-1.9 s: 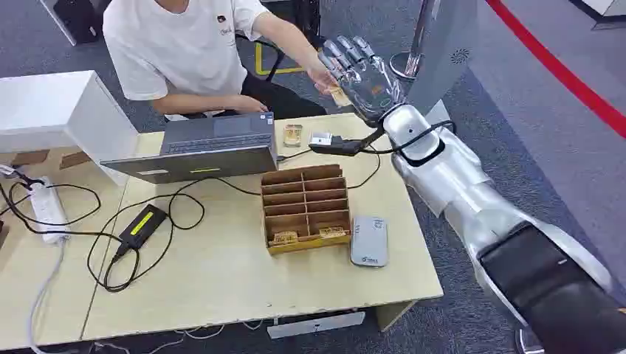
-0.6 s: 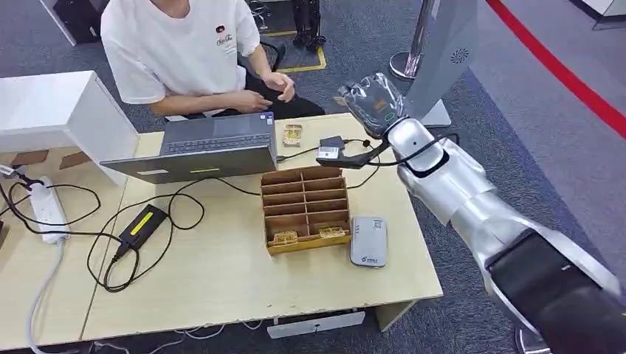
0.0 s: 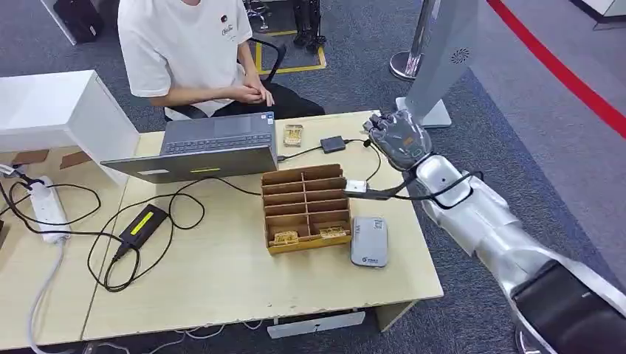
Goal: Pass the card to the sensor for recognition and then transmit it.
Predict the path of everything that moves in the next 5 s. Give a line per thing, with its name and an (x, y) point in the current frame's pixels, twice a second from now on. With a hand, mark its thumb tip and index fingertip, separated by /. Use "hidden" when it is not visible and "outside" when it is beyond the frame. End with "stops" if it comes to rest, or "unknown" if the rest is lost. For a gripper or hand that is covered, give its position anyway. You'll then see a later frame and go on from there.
brown wooden organizer: (306, 209) (306, 209) (306, 209) (306, 209) (306, 209) (306, 209) (298, 208) stops
grey card reader: (369, 242) (369, 242) (369, 242) (369, 242) (369, 242) (369, 242) (359, 240) (349, 239) stops
yellow card packet: (333, 234) (333, 234) (333, 234) (333, 234) (333, 234) (333, 234) (322, 234) (312, 235) stops
yellow card packet: (286, 239) (286, 239) (286, 239) (286, 239) (286, 239) (286, 239) (275, 236) (265, 233) stops
five-fingered robot hand: (372, 136)/(365, 127) (384, 150)/(378, 141) (394, 187)/(387, 179) (405, 218)/(398, 211) (408, 235)/(401, 228) (405, 245)/(398, 237) (391, 247)/(384, 239) (371, 243)/(364, 234) (357, 227)/(350, 218) (342, 183)/(335, 173) (327, 126)/(320, 114)
human hand on the right: (260, 91)/(268, 105) (251, 90)/(258, 105) (249, 89)/(257, 104) (249, 90)/(257, 104) (249, 90)/(257, 104) (248, 89)/(255, 103) (247, 88)/(254, 103) (255, 82)/(267, 96) (302, 106)/(312, 124) (324, 113)/(332, 133) (315, 94)/(322, 111)

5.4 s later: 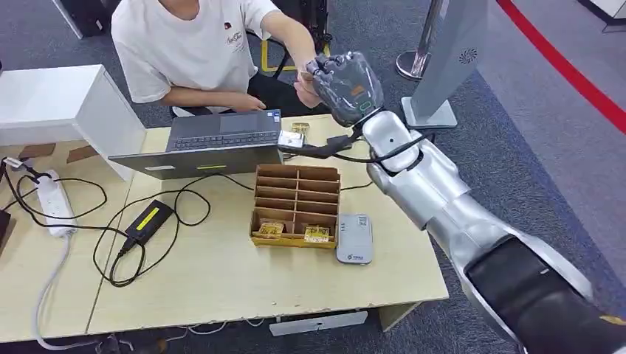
thin beige card: (309, 76) (285, 81) hidden hidden hidden hidden hidden hidden hidden hidden hidden
five-fingered robot hand: (316, 80)/(308, 67) (317, 105)/(294, 61) (320, 127)/(301, 79) (327, 156)/(313, 113) (338, 221)/(323, 177) (347, 274)/(335, 231) (348, 290)/(338, 246) (332, 302)/(321, 255) (319, 308)/(308, 259) (315, 310)/(304, 259) (311, 311)/(301, 259)
human hand on the left: (257, 101)/(265, 108) (256, 98)/(265, 104) (253, 99)/(261, 106) (250, 100)/(258, 108) (259, 101)/(267, 108) (273, 103)/(281, 109) (284, 103)/(293, 109) stops
human hand on the right: (308, 78)/(315, 94) (291, 76)/(288, 89) (268, 86)/(269, 98) (249, 96)/(259, 108) (265, 108)/(277, 118) (285, 127)/(302, 134) (293, 130)/(308, 142) (310, 188)/(320, 203) (315, 222)/(325, 236) (314, 212)/(324, 226) (313, 202)/(322, 217)

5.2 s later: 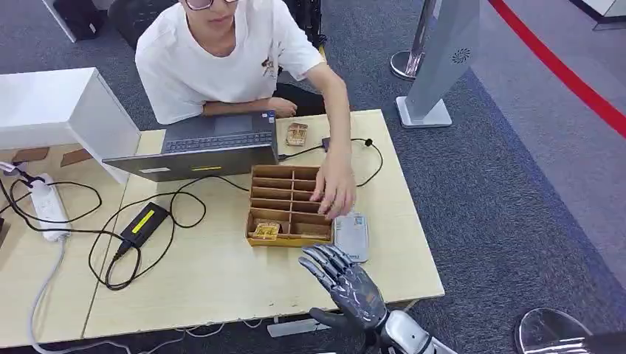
yellow card packet: (266, 231) (266, 236) (266, 241) stops
five-fingered robot hand: (310, 312)/(299, 259) (311, 310)/(299, 259) (311, 309)/(299, 259) (306, 303)/(291, 254) (289, 279)/(267, 232) (285, 273)/(261, 227) (298, 266)/(271, 220) (308, 264)/(281, 218) (319, 260)/(293, 214) (334, 256)/(314, 207) (342, 259)/(325, 207)
human hand on the right: (313, 199)/(322, 213) (292, 177)/(301, 185) (288, 178)/(296, 183) (285, 183)/(292, 191) (266, 198)/(268, 217) (251, 205)/(261, 233) (301, 116)/(309, 134) (306, 110)/(322, 104) (316, 112)/(328, 102) stops

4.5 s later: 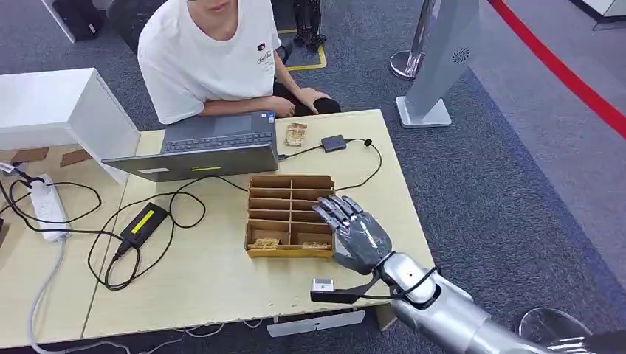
five-fingered robot hand: (334, 256)/(314, 207) (342, 259)/(325, 207) (344, 266)/(324, 214) (337, 277)/(315, 224) (329, 281)/(306, 229) (322, 281)/(301, 229) (316, 281)/(296, 229) (315, 274)/(297, 223) (317, 267)/(301, 216) stops

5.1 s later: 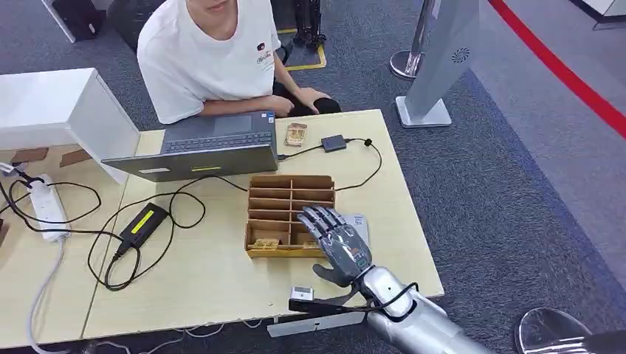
yellow card packet: (315, 246) (315, 246) (316, 248) (317, 246) (308, 204) (299, 162) (290, 119) (295, 107) (295, 109) hidden hidden
five-fingered robot hand: (314, 267)/(298, 216) (312, 259)/(306, 234) (312, 250)/(309, 241) (313, 248)/(312, 240) (308, 207)/(303, 195) (303, 166)/(294, 150) (298, 125)/(285, 106) (294, 108)/(291, 88) (298, 117)/(295, 79) (305, 125)/(305, 65) outside
human hand on the left: (285, 100)/(293, 107) (283, 100)/(291, 108) (283, 100)/(292, 107) (284, 100)/(292, 107) (282, 100)/(291, 107) (281, 100)/(290, 107) (280, 101)/(289, 108) (278, 100)/(287, 107) (277, 100)/(286, 107) (275, 100)/(284, 107) (263, 106)/(268, 114)
human hand on the right: (317, 112)/(329, 102) (317, 112)/(329, 102) (317, 111)/(329, 100) (319, 109)/(329, 99) (310, 110)/(321, 109) (301, 112)/(313, 120) (292, 113)/(305, 130) (288, 109)/(304, 123) (284, 109)/(303, 120) (282, 121)/(303, 126) (284, 130)/(304, 131)

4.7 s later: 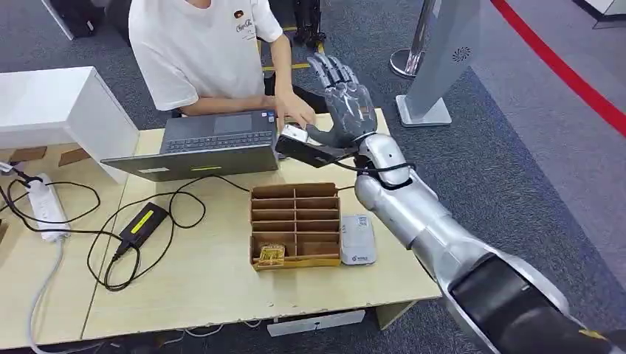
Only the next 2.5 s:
human hand on the left: (274, 100)/(283, 107) (256, 110)/(259, 119) (238, 120)/(235, 132) (228, 126)/(222, 140) stops
human hand on the right: (282, 127)/(303, 129) (286, 132)/(304, 133) (290, 136)/(305, 137) stops

